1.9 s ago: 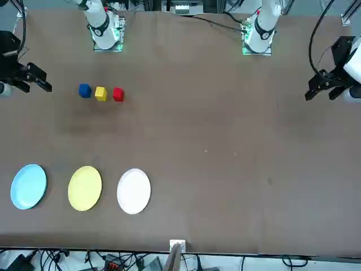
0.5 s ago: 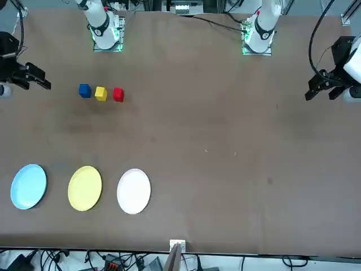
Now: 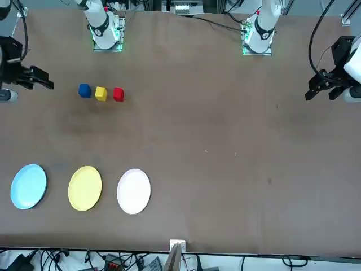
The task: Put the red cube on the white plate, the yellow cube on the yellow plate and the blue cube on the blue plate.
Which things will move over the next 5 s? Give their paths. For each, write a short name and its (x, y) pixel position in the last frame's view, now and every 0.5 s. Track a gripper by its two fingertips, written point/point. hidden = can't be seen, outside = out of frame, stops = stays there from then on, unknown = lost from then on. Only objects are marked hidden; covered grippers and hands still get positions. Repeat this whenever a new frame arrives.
red cube: (118, 94) (118, 94) (118, 94) (118, 94) (118, 94) (118, 94) (118, 94) (118, 94) (118, 95) (115, 102) (110, 117)
left gripper: (53, 87)/(32, 88) (58, 81)/(38, 81) (71, 75)/(53, 73) (91, 75)/(80, 74) (107, 78)/(102, 78) (120, 87)/(114, 88) (124, 91)/(115, 91) (125, 92)/(114, 92) (124, 93)/(113, 93) (122, 99)/(111, 98) (117, 114)/(105, 112)

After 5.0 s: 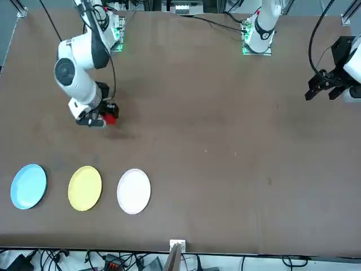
red cube: (110, 117) (116, 147) (122, 168) (127, 180) (131, 186) stops
left gripper: (117, 114)/(105, 112) (124, 143)/(112, 142) (130, 164)/(118, 164) (135, 177)/(123, 176) (139, 183)/(126, 182) (142, 183)/(125, 181) (131, 173)/(118, 172) (111, 152)/(100, 152) (92, 125)/(81, 124) (86, 100)/(75, 97) (92, 92)/(83, 90)

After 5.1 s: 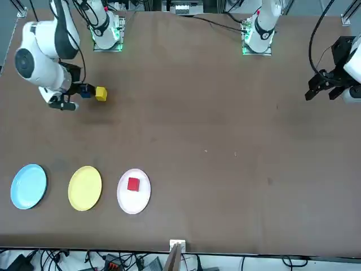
yellow cube: (101, 94) (101, 94) (101, 94) (101, 94) (101, 94) (100, 95) (95, 106) (80, 126) (78, 151) (76, 173) (79, 183)
left gripper: (95, 91)/(86, 90) (101, 90)/(92, 89) (105, 92)/(96, 90) (107, 94)/(96, 92) (108, 93)/(96, 91) (107, 94)/(95, 92) (102, 105)/(90, 103) (87, 125)/(76, 121) (85, 151)/(73, 149) (83, 173)/(71, 172) (86, 183)/(74, 181)

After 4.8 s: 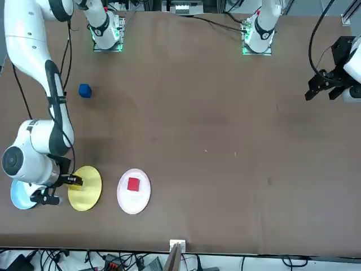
yellow cube: (75, 182) (82, 184) (86, 185) stops
left gripper: (82, 182)/(71, 181) (89, 183)/(77, 182) (93, 184)/(80, 183) (91, 182)/(78, 181) (82, 164)/(72, 163) (75, 130)/(65, 130) (81, 107)/(72, 106) (84, 94)/(76, 92) (86, 91)/(78, 89) (89, 90)/(80, 89) (90, 89)/(80, 88)

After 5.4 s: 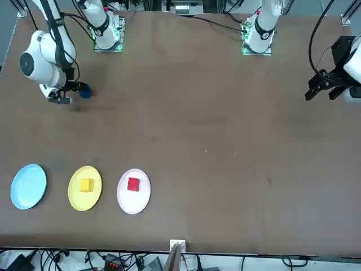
blue cube: (85, 91) (85, 91) (85, 91) (82, 94) (71, 105) (52, 126) (32, 150) (12, 174) (18, 178) (23, 181) (25, 181)
left gripper: (88, 88)/(78, 86) (91, 90)/(79, 88) (91, 91)/(79, 88) (89, 94)/(76, 91) (78, 104)/(65, 101) (61, 125)/(48, 122) (42, 149)/(28, 146) (23, 174)/(8, 170) (27, 178)/(13, 174) (31, 181)/(17, 177) (30, 181)/(17, 177)

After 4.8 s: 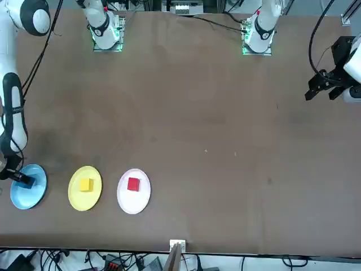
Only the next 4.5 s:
left gripper: (31, 182)/(19, 178) (28, 180)/(16, 176) (24, 169)/(15, 167) (27, 157)/(18, 155) (33, 137)/(20, 135) (42, 110)/(20, 107) (57, 110)/(35, 109) (59, 90)/(37, 90) (57, 93)/(35, 93) (56, 95)/(34, 94)

